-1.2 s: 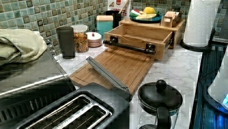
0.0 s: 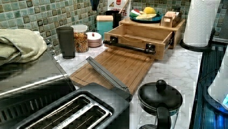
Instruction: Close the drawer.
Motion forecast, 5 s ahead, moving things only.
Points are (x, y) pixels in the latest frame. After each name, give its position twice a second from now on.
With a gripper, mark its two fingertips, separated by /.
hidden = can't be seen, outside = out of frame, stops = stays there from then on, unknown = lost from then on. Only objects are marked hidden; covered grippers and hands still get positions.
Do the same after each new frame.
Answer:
wooden drawer with black handle: (138, 40) (138, 40) (138, 40) (139, 40) (140, 39) (142, 37) (147, 33) (149, 31) stops
black robot gripper: (94, 10)/(95, 10) (102, 31)/(103, 31) (110, 48)/(112, 48) (115, 48)/(116, 48) (119, 48)/(120, 48) (123, 47)/(125, 47) (131, 41)/(133, 41) (135, 39)/(137, 38) stops

